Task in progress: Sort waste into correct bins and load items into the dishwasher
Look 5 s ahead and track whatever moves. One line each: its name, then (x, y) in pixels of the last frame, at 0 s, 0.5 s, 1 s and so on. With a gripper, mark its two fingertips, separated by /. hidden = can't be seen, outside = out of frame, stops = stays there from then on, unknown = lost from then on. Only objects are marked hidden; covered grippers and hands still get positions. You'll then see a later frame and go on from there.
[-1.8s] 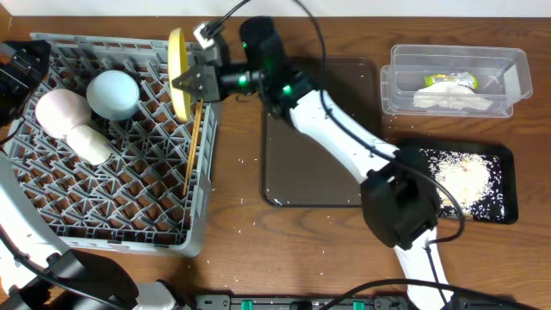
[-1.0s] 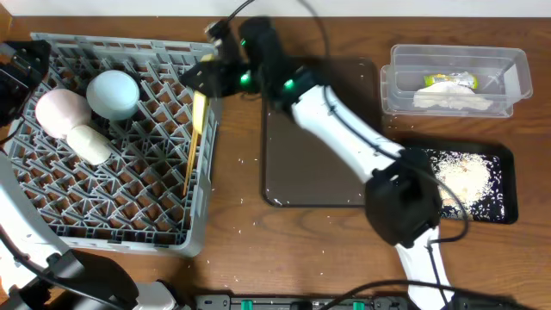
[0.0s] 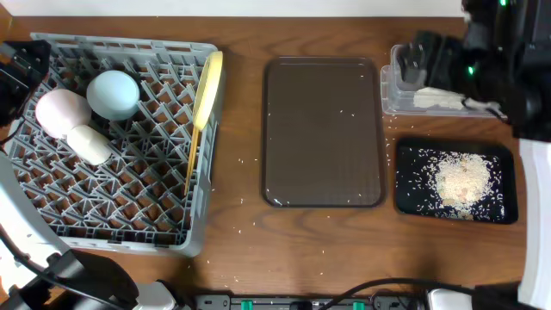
left gripper: (43, 42)/(48, 47) (43, 42)/(48, 47) (43, 42)/(48, 47) (43, 42)/(48, 47) (43, 42)/(48, 47) (43, 42)/(48, 47) (43, 42)/(48, 47) (43, 42)/(48, 47) (43, 42)/(48, 47) (47, 46)/(54, 51) (63, 60)/(77, 66)
right gripper: (405, 84)/(399, 53) (483, 145)/(475, 161) (535, 205)/(532, 239) (537, 251)/(549, 271) (495, 226)/(538, 242) (455, 182)/(512, 193) (436, 166)/(490, 174) (422, 171)/(472, 176) (419, 173)/(468, 177) stops

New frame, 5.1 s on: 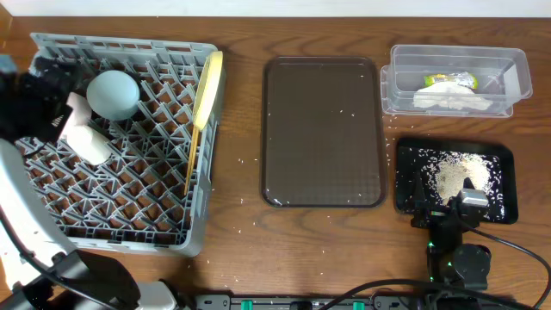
left gripper: (65, 62)/(81, 69) (105, 72)/(129, 85) (113, 133)/(148, 121) (118, 168)/(160, 151) (121, 178)/(164, 161) (133, 183)/(179, 167) (141, 180)/(189, 171) (144, 177)/(193, 173) stops

